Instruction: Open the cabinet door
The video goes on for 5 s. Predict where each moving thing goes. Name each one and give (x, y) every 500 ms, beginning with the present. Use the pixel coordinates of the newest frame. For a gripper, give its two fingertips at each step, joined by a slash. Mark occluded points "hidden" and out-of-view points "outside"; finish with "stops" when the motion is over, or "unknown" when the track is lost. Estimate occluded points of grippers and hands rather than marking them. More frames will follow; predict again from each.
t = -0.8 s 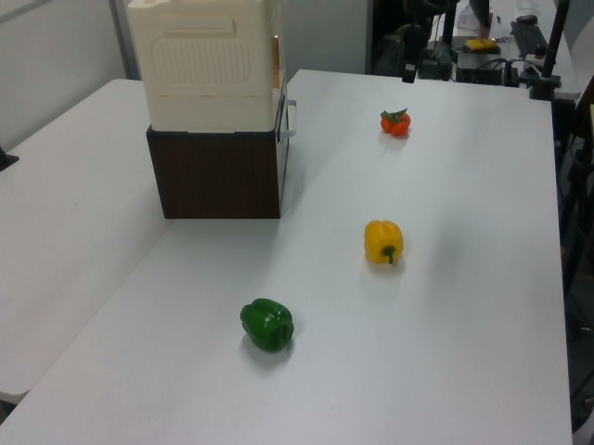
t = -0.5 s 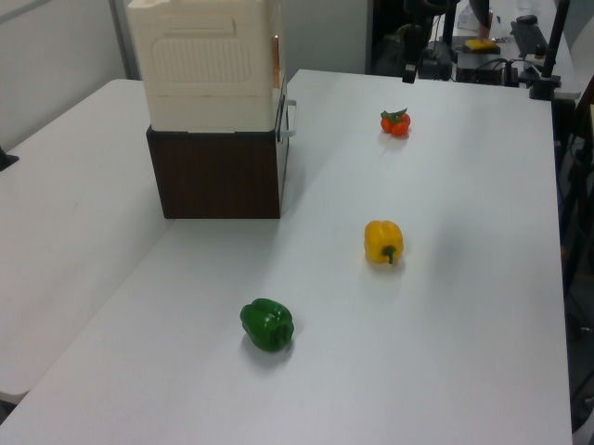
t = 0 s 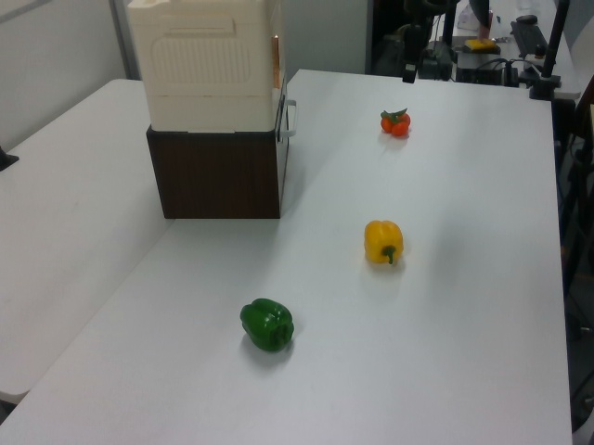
cream cabinet door with copper handle: (277, 45) (277, 45) (277, 45) (277, 45) (277, 45) (276, 45) (275, 45) (275, 45) (278, 45) (287, 42) (307, 38)
gripper: (416, 68)/(408, 83) (415, 66)/(408, 81) (395, 53)/(387, 65) (339, 32)/(328, 39) (304, 40)/(295, 46) (286, 41)/(278, 50) (275, 48)/(271, 53) (273, 49)/(271, 53) (278, 50)/(276, 54) (302, 50)/(300, 55) (358, 40)/(349, 54)

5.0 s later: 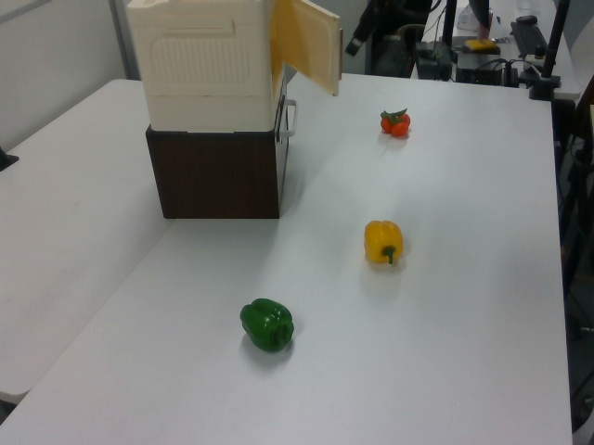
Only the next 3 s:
cream cabinet door with copper handle: (308, 38) (318, 35) (324, 34) (329, 31) (333, 28) (335, 25) (337, 23)
gripper: (360, 39)/(351, 54) (404, 28)/(391, 42) (395, 35)/(375, 44) (384, 39)/(361, 46) (401, 33)/(378, 40) (416, 21)/(391, 30) (449, 10)/(424, 19)

